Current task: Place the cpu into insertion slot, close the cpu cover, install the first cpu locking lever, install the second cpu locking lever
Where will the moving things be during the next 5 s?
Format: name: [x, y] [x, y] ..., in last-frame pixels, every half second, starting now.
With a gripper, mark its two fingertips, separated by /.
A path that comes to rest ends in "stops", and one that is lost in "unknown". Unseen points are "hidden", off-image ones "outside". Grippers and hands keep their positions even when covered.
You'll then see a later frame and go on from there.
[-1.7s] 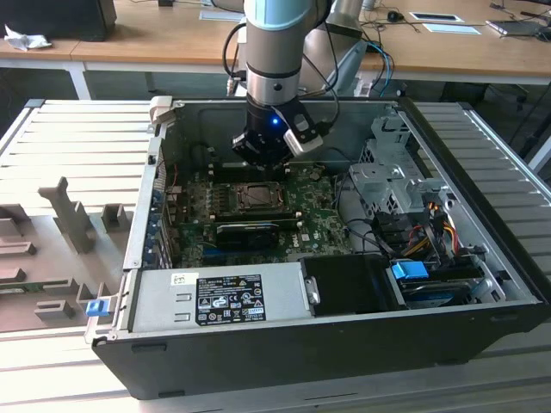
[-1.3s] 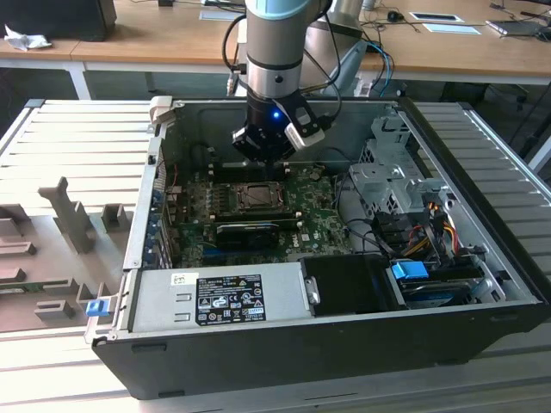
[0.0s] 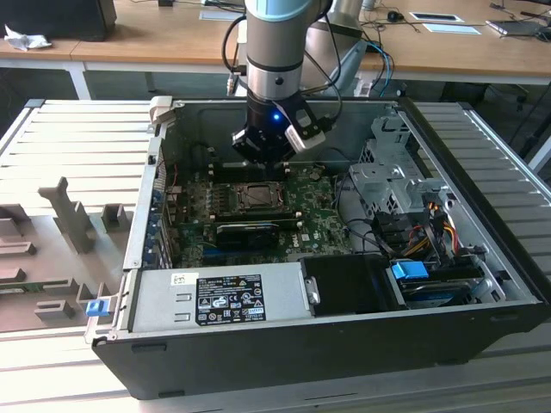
gripper: [271, 184]/[271, 184] [271, 185]/[271, 185] [271, 186]/[271, 186] [271, 187]/[271, 187] [271, 185]/[271, 185] [272, 187]/[271, 187] [272, 188]/[272, 188] [272, 186]/[272, 186] [273, 193]/[273, 194] [273, 196]/[273, 196] [274, 199]/[273, 199]

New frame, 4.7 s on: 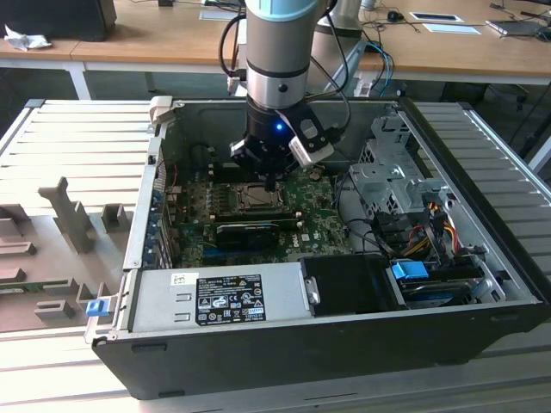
gripper: [274, 197]/[273, 197] [274, 200]/[274, 200] [275, 206]/[274, 206] [268, 206]/[267, 206] [256, 211]/[255, 211] [254, 216]/[253, 216] [253, 218]/[252, 218] [246, 218]/[245, 218] [244, 218]/[243, 218] stops

